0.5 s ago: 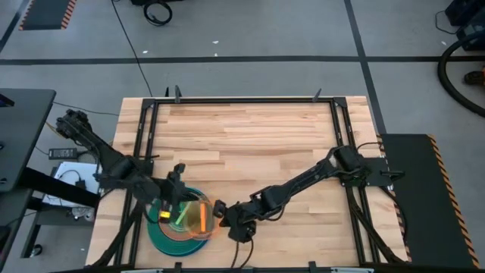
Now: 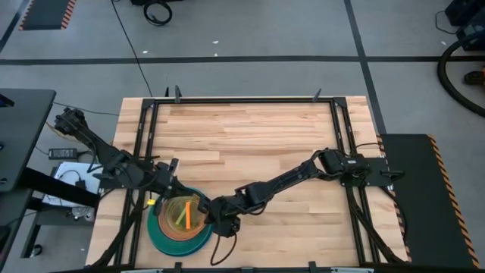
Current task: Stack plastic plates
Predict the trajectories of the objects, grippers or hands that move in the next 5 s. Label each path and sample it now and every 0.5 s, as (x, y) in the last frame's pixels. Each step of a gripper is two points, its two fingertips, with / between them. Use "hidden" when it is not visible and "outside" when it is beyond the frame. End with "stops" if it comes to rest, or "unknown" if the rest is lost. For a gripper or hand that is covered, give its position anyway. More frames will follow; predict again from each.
robot's left gripper: (193, 194)/(193, 194) (195, 193)/(194, 193) (195, 193)/(194, 194) (194, 194)/(194, 195) (194, 192)/(194, 193) (191, 194)/(191, 195) (186, 192)/(186, 192) (175, 196)/(175, 197) stops
robot's right gripper: (206, 223)/(206, 223) (204, 222)/(203, 222) (205, 220)/(198, 216) (215, 206)/(211, 200) (228, 192)/(226, 185) (256, 165)/(255, 159) (275, 153)/(275, 147) (290, 147)/(290, 141) (287, 150)/(287, 144) stops

